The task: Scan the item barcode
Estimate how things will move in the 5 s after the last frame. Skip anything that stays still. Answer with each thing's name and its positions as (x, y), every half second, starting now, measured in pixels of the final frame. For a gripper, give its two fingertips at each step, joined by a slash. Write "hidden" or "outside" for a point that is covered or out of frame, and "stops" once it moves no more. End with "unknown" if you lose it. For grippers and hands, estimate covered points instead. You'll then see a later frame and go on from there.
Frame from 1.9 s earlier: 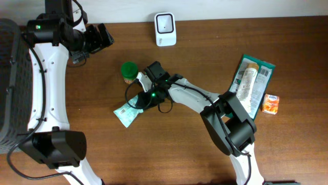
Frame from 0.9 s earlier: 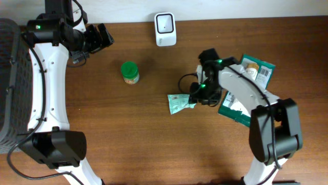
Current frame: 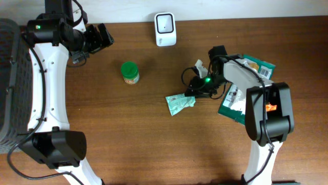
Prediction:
mint green packet: (180, 103) (185, 94) (202, 65) (189, 47) (179, 13) (170, 8) (168, 12) (170, 5) (236, 82) (250, 90) (264, 98)
robot's right gripper: (186, 95)/(192, 96) (186, 99)/(186, 99) (214, 60)/(214, 60) (199, 40)/(199, 40) (183, 10)/(183, 10) (172, 13)/(172, 12) (171, 11)/(171, 11) (184, 3)/(184, 3) (250, 75)/(250, 75) (284, 92)/(284, 92) (262, 73)/(281, 83)

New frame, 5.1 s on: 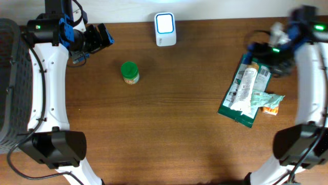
small jar with green lid: (130, 72) (130, 72) (130, 72) (130, 72) (130, 72) (138, 77) (148, 83) (161, 90) stops
robot's left gripper: (89, 52)/(112, 39) (89, 52)/(112, 39) (89, 52)/(112, 39) (89, 52)/(112, 39) (92, 47)/(93, 46) (115, 63)/(115, 63) (146, 81)/(146, 81) (123, 57)/(123, 57) (87, 53)/(104, 48) (78, 54)/(102, 46) (78, 54)/(102, 46)
robot's right gripper: (238, 60)/(262, 67) (192, 59)/(216, 56) (191, 55)/(215, 52) (190, 55)/(214, 52) (177, 62)/(201, 57) (184, 63)/(207, 58) (186, 67)/(210, 62) (177, 64)/(200, 62) (154, 77)/(175, 78) (149, 89)/(167, 88) (156, 94)/(164, 85)

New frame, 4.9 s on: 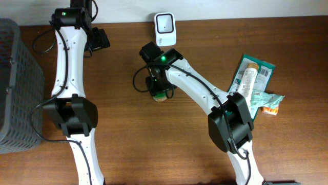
small jar with green lid: (161, 90) hidden (164, 87) (164, 87) (165, 87) (163, 82) (165, 68) (173, 71) (170, 83) stops
robot's right gripper: (154, 93)/(165, 87) (163, 98)/(168, 76) (155, 80)/(175, 70) (154, 85)/(174, 76) (156, 87)/(172, 81) (154, 83)/(167, 76) (196, 38)/(198, 37) (161, 75)/(171, 67) (165, 86)/(180, 70) (157, 81)/(176, 68) (158, 74)/(180, 75)

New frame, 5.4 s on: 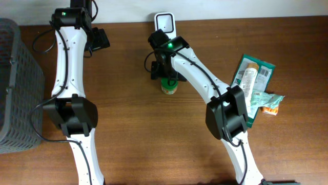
small jar with green lid: (170, 84) (165, 79) (173, 63) hidden hidden hidden hidden (216, 69) (227, 71) (232, 72) (232, 72)
robot's right gripper: (158, 78)/(179, 79) (160, 81)/(174, 78) (178, 46)/(187, 54) (160, 29)/(172, 24) (161, 11)/(168, 0) (165, 10)/outside (169, 18)/(180, 8) (210, 64)/(222, 62) (217, 71)/(240, 71) (271, 41)/(314, 40) (304, 92)/outside

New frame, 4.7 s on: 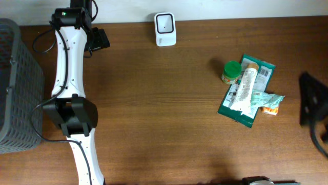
robot's left gripper: (78, 54)/(102, 46) (78, 54)/(102, 46) (78, 54)/(102, 46) (78, 54)/(102, 46) (78, 54)/(102, 46) (52, 45)/(83, 32) (63, 82)/(97, 82) (80, 108)/(110, 111) (84, 115)/(113, 119) stops
robot's right gripper: (301, 72)/outside (290, 75)/outside (251, 95)/(283, 96) (236, 110)/(263, 110) stops

